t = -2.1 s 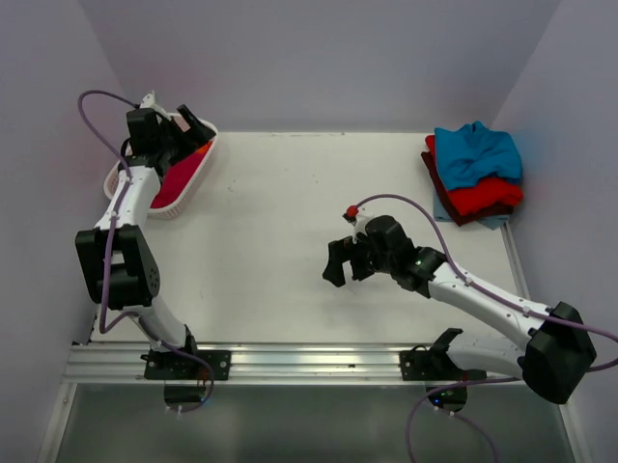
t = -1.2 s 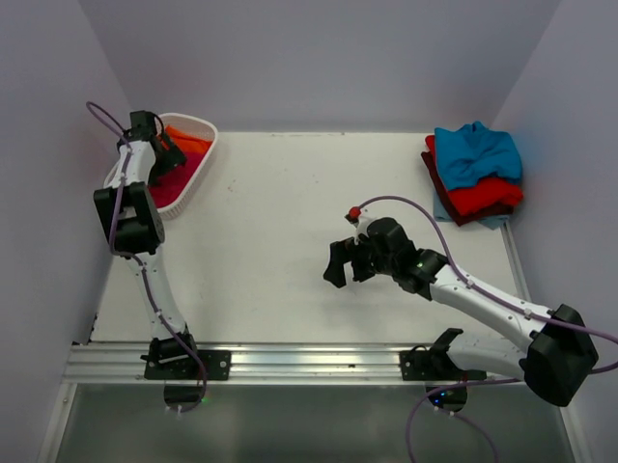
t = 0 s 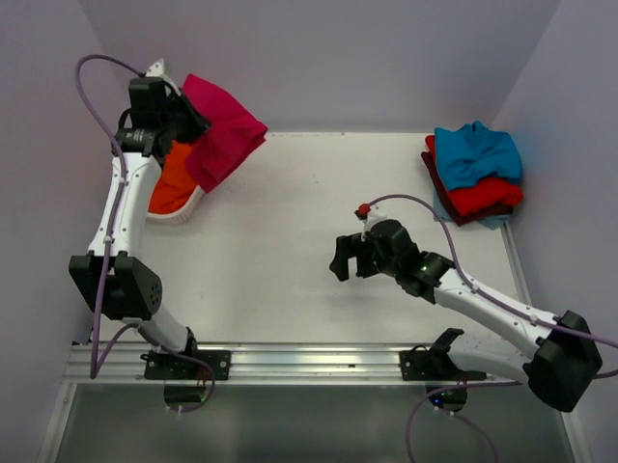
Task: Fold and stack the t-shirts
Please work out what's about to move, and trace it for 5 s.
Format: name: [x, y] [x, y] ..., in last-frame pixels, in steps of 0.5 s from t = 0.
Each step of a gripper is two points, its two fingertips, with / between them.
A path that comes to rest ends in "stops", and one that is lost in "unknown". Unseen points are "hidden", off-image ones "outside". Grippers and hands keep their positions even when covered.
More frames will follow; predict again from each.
crimson t-shirt: [220, 132] [308, 256] [306, 298] [307, 290] [309, 279] [294, 269] [279, 273] [272, 273] [272, 273] [284, 277] [299, 281]
robot's left gripper: [210, 124]/[210, 124] [301, 242]/[301, 242] [276, 273]/[307, 271] [282, 297]/[288, 296] [307, 280]/[307, 280] [279, 257]/[293, 235] [265, 244]/[281, 220] [237, 239]/[255, 216] [222, 248]/[239, 225] [248, 252]/[280, 240] [280, 245]/[309, 255]
robot's right gripper: [331, 266]/[360, 257] [353, 237]/[386, 234] [343, 248]/[375, 243] [342, 251]/[374, 246] [343, 252]/[375, 247] [339, 256]/[371, 249] [308, 286]/[334, 273] [278, 315]/[301, 299] [289, 307]/[289, 307] [313, 293]/[313, 293] [333, 281]/[333, 281]

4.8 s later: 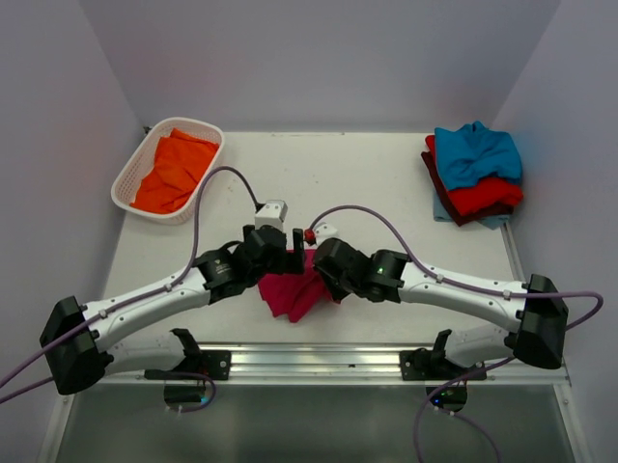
crimson t-shirt: [297, 282] [301, 280] [301, 280] [301, 280] [302, 280] [304, 281] [301, 281] [293, 277] [288, 279] [283, 281] [279, 281]
robot's left gripper: [273, 251]/[305, 255] [294, 260]/[317, 278] [300, 267]/[314, 279] [302, 263]/[302, 263] [311, 265]/[324, 276] [318, 270]/[326, 278] [316, 264]/[316, 264] [295, 253]/[295, 253] [264, 237]/[264, 237] [266, 212]/[266, 212] [262, 216]/[262, 216]
robot's right gripper: [329, 284]/[330, 284] [334, 279]/[334, 279] [332, 281]/[332, 281] [332, 283]/[332, 283] [332, 283]/[332, 283] [332, 284]/[333, 284] [333, 283]/[333, 283] [319, 276]/[319, 276] [327, 289]/[340, 280] [313, 295]/[321, 290] [292, 285]/[296, 282]

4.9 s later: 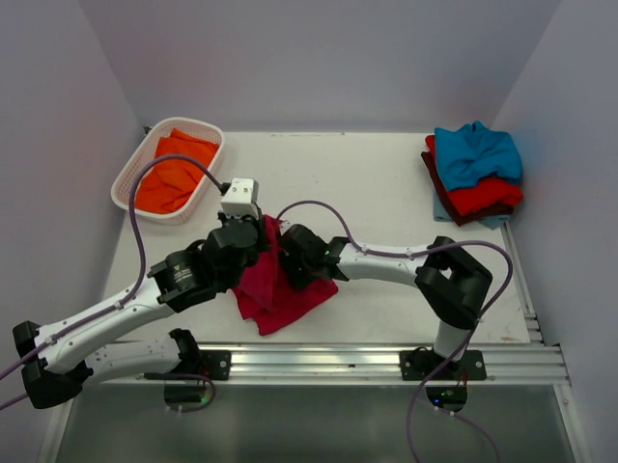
crimson t-shirt: [280, 282] [275, 280] [291, 259] [292, 243] [253, 256] [245, 262] [246, 262] [243, 262] [263, 266] [307, 268] [309, 269]
robot's left gripper: [264, 216]/[264, 216] [254, 215]/[254, 215] [225, 210]/[225, 210] [182, 200]/[182, 200] [175, 206]/[175, 206] [182, 205]/[182, 205] [187, 208]/[187, 208] [182, 210]/[182, 210] [186, 220]/[186, 220] [220, 243]/[220, 243] [239, 224]/[270, 228]
robot's right gripper: [291, 283]/[296, 279] [291, 284]/[291, 284] [335, 265]/[335, 265] [406, 239]/[406, 239] [402, 243]/[425, 244] [355, 274]/[369, 271] [307, 293]/[318, 286] [298, 285]/[299, 285] [332, 262]/[332, 262] [385, 238]/[385, 238] [381, 240]/[381, 240]

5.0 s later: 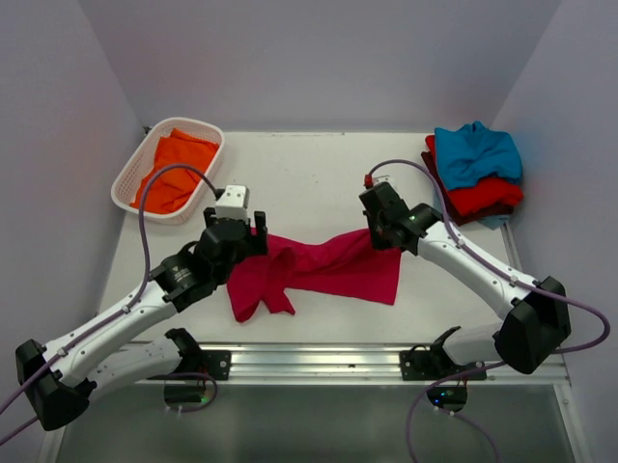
crimson t-shirt: [309, 269] [309, 269] [309, 269] [309, 269] [309, 269] [309, 269] [309, 269] [314, 270] [308, 268] [269, 265] [249, 265]
robot's left gripper: [236, 225]/[266, 228] [302, 280]/[325, 291] [275, 310]/[302, 311] [281, 310]/[306, 301] [282, 318]/[305, 306] [281, 316]/[300, 306] [289, 308]/[293, 306] [295, 282]/[295, 282] [227, 226]/[227, 226] [171, 199]/[171, 199] [138, 189]/[138, 189]
robot's right gripper: [381, 240]/[381, 240] [377, 240]/[377, 240] [375, 241]/[375, 241] [376, 243]/[376, 243] [377, 244]/[377, 244] [375, 244]/[375, 244] [375, 244]/[375, 244] [375, 244]/[375, 244] [376, 245]/[376, 245] [388, 244]/[389, 244] [376, 262]/[376, 262]

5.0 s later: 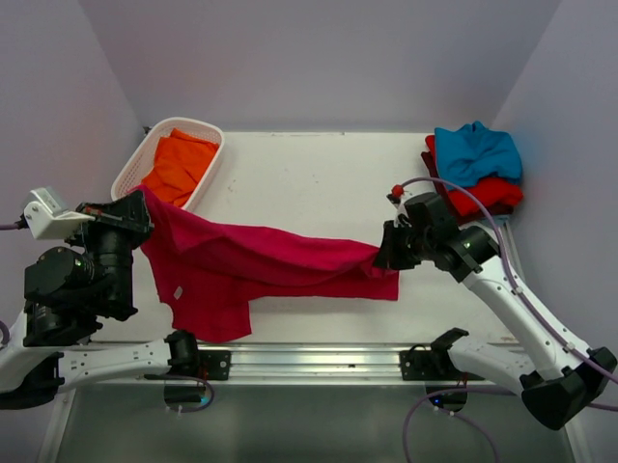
crimson t-shirt: [248, 265] [247, 263] [240, 265] [241, 266] [241, 266] [240, 266] [240, 265] [305, 248] [323, 216] [310, 208] [350, 282]
robot's left gripper: [138, 189]/[138, 189] [132, 187]/[132, 187] [141, 184]/[141, 184] [148, 189]/[148, 189] [144, 190]/[144, 190] [142, 192]/[142, 192] [142, 190]/[142, 190] [253, 149]/[253, 149] [221, 111]/[221, 111] [106, 166]/[106, 166] [213, 119]/[213, 119]
robot's right gripper: [376, 262]/[376, 262] [383, 251]/[409, 250] [365, 263]/[381, 262] [326, 266]/[332, 264] [317, 265]/[321, 264] [319, 261]/[321, 261] [324, 252]/[324, 252] [393, 161]/[393, 161] [424, 143]/[424, 143] [542, 197]/[542, 197] [449, 139]/[449, 139]

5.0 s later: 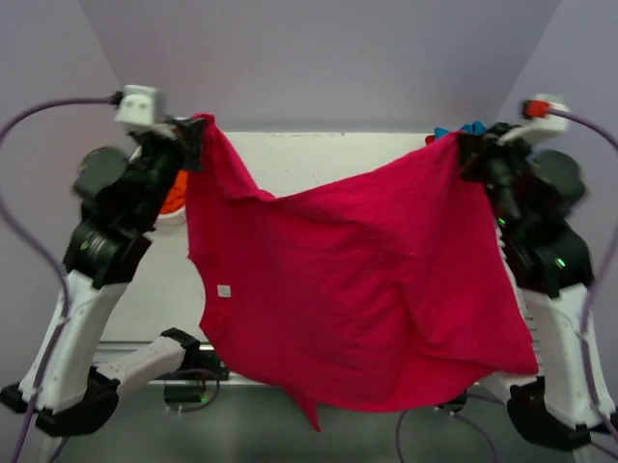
crimson t-shirt: [352, 282] [311, 292] [309, 285] [313, 255] [314, 253] [314, 253] [314, 253] [314, 253] [305, 244] [286, 230] [280, 226]
white laundry basket: [168, 170] [168, 170] [168, 170] [168, 170] [168, 170] [168, 170] [158, 162] [153, 157] stops
orange t-shirt: [174, 173] [174, 173] [174, 173] [174, 173] [174, 173] [174, 173] [163, 165] [157, 160] stops
robot's left gripper: [202, 116]/[202, 116] [246, 179]/[246, 179] [225, 172]/[225, 172] [229, 147]/[233, 147] [225, 153]/[256, 151] [242, 207]/[242, 207] [194, 175]/[194, 175] [249, 199]/[249, 199] [251, 206]/[251, 206] [223, 180]/[223, 180] [252, 202]/[252, 202]
robot's right gripper: [464, 132]/[464, 132] [409, 199]/[409, 199] [410, 182]/[410, 182] [412, 150]/[431, 155] [410, 169]/[415, 170] [382, 199]/[382, 199] [378, 207]/[378, 207] [379, 212]/[379, 212] [381, 215]/[381, 215] [388, 218]/[388, 218] [395, 236]/[395, 236]

